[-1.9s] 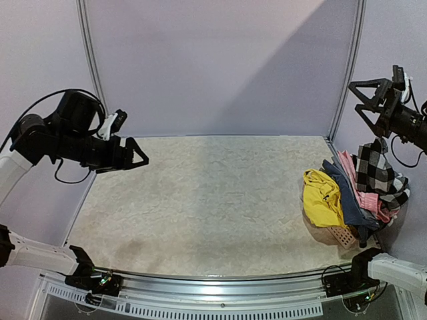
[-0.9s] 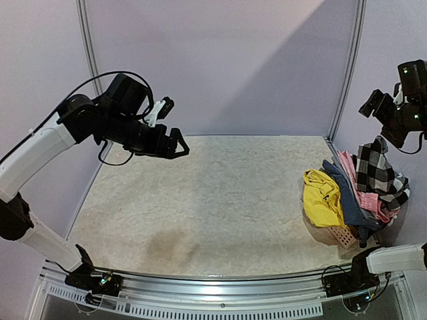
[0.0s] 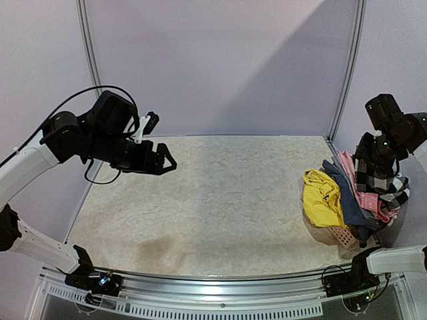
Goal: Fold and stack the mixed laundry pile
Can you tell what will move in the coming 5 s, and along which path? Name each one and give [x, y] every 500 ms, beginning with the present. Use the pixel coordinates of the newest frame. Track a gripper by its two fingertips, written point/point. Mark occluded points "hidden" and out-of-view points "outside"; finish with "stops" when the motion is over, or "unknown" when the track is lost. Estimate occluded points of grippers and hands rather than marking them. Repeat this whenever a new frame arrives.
black and white checkered shirt: [379, 175] [379, 175] [379, 175] [379, 175] [379, 175] [379, 175] [377, 173] [372, 137] [329, 117] [213, 143] [203, 196]
robot's left gripper: [152, 166]/[176, 166] [150, 165]/[174, 166] [144, 152]/[168, 154] [137, 144]/[162, 146] [141, 145]/[166, 149] [147, 148]/[171, 152] [141, 148]/[166, 152] [140, 147]/[164, 152] [119, 129]/[145, 134] [96, 127]/[122, 131] [93, 147]/[118, 151]
robot's right gripper: [358, 156]/[372, 165] [372, 144]/[372, 144] [363, 101]/[363, 101] [334, 56]/[335, 58] [354, 92]/[376, 116] [364, 142]/[386, 160] [377, 154]/[377, 154] [375, 93]/[375, 93] [316, 34]/[316, 34] [240, 10]/[240, 10] [261, 143]/[261, 143]

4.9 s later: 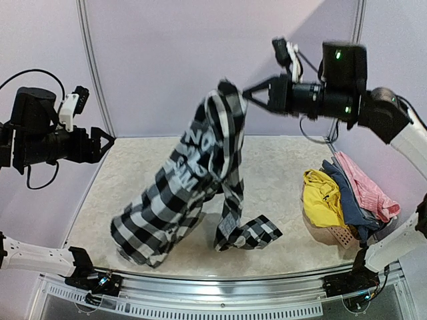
black and white checkered shirt: [191, 188] [238, 221] [237, 218] [241, 202] [255, 177] [273, 155] [269, 155] [270, 155] [270, 153] [246, 174] [220, 197]
robot's left gripper: [90, 137]/[115, 141] [121, 158]/[147, 163] [132, 163]/[157, 164] [151, 164]/[175, 165] [176, 158]/[196, 161] [202, 154]/[223, 166] [243, 161]/[265, 178] [276, 165]/[288, 173] [247, 159]/[247, 159] [166, 134]/[166, 134] [175, 137]/[175, 137]
robot's right gripper: [244, 94]/[244, 94] [291, 155]/[291, 155] [254, 171]/[254, 171] [262, 104]/[262, 104] [281, 69]/[281, 69] [282, 50]/[282, 50] [277, 54]/[277, 54] [282, 52]/[282, 52] [295, 63]/[295, 63] [272, 105]/[272, 105] [287, 165]/[287, 165]

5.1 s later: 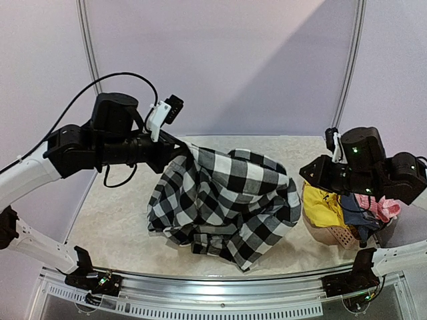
black and white checkered shirt: [225, 201] [221, 210] [217, 219] [216, 221] [216, 221] [216, 221] [216, 219] [216, 215] [215, 204] [211, 200] [211, 200]
robot's left gripper: [186, 147]/[186, 147] [213, 170]/[213, 170] [192, 173]/[214, 189] [129, 188]/[154, 190] [123, 210]/[147, 208] [135, 220]/[154, 218] [153, 217]/[156, 216] [161, 166]/[161, 166] [183, 130]/[183, 130] [165, 126]/[165, 126] [164, 127]/[164, 127]
robot's right gripper: [300, 171]/[305, 173] [311, 174]/[327, 177] [276, 173]/[294, 169] [215, 167]/[229, 156] [183, 167]/[193, 157] [182, 206]/[190, 194] [183, 204]/[192, 192] [200, 179]/[213, 168] [212, 168]/[225, 159] [195, 179]/[207, 169] [208, 157]/[223, 148]

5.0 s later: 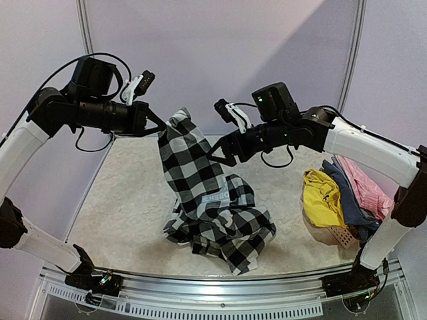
black and white checkered shirt: [211, 200] [213, 208] [215, 215] [216, 218] [217, 215] [218, 209] [237, 215] [247, 221] stops
robot's left gripper: [165, 127]/[165, 127] [171, 135]/[171, 135] [179, 162]/[179, 162] [178, 168]/[178, 168] [176, 167]/[176, 167] [198, 138]/[198, 138] [264, 142]/[273, 145] [194, 165]/[214, 179] [167, 211]/[186, 227] [176, 216]/[194, 231] [186, 228]/[202, 246]
robot's right gripper: [206, 158]/[221, 149] [200, 193]/[208, 181] [213, 211]/[221, 196] [197, 240]/[201, 217] [200, 246]/[201, 237] [218, 210]/[219, 209] [294, 180]/[294, 180] [303, 185]/[304, 185] [294, 187]/[294, 186] stops

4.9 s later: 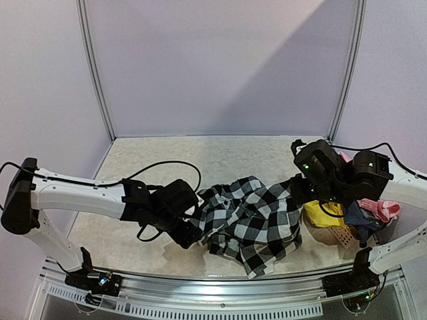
black and white checkered shirt: [248, 222] [248, 222] [248, 222] [246, 214] [244, 205] [242, 196] [216, 164] [206, 155] [214, 190] [223, 229] [223, 229]
robot's left gripper: [182, 222]/[199, 239] [191, 232]/[203, 248] [196, 233]/[196, 233] [178, 207]/[178, 207] [173, 184]/[173, 184] [161, 145]/[161, 145] [128, 88]/[128, 88] [103, 55]/[103, 55] [124, 149]/[150, 163] [124, 195]/[148, 203] [137, 194]/[157, 195]
robot's right gripper: [293, 184]/[294, 184] [294, 184]/[294, 184] [294, 183]/[295, 183] [295, 181]/[295, 181] [301, 175]/[302, 175] [305, 147]/[305, 147] [303, 95]/[303, 95] [310, 54]/[311, 53] [259, 139]/[275, 134] [267, 174]/[298, 167] [268, 167]/[298, 164]

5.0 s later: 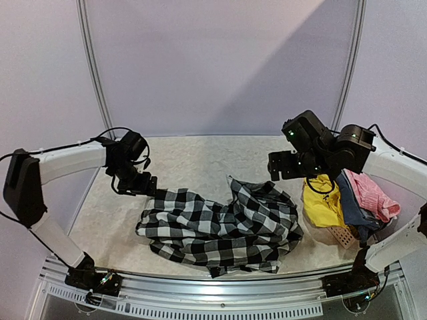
black and white checkered shirt: [223, 229] [223, 229] [223, 229] [222, 228] [221, 227] [218, 223] [213, 216] stops
robot's left gripper: [136, 194]/[156, 195] [159, 196]/[168, 195] [160, 195]/[160, 195] [158, 191]/[158, 191] [157, 189]/[157, 189] [149, 163]/[149, 163] [133, 174]/[133, 174] [130, 190]/[142, 189] [129, 178]/[148, 176] [136, 184]/[150, 182] [148, 184]/[151, 183]
robot's right gripper: [269, 167]/[299, 164] [263, 156]/[291, 158] [257, 178]/[274, 177] [248, 195]/[261, 190] [250, 200]/[255, 198] [259, 169]/[259, 169] [293, 191]/[294, 191] [263, 165]/[283, 167] [239, 162]/[260, 167] [232, 165]/[249, 172] [226, 164]/[237, 172]

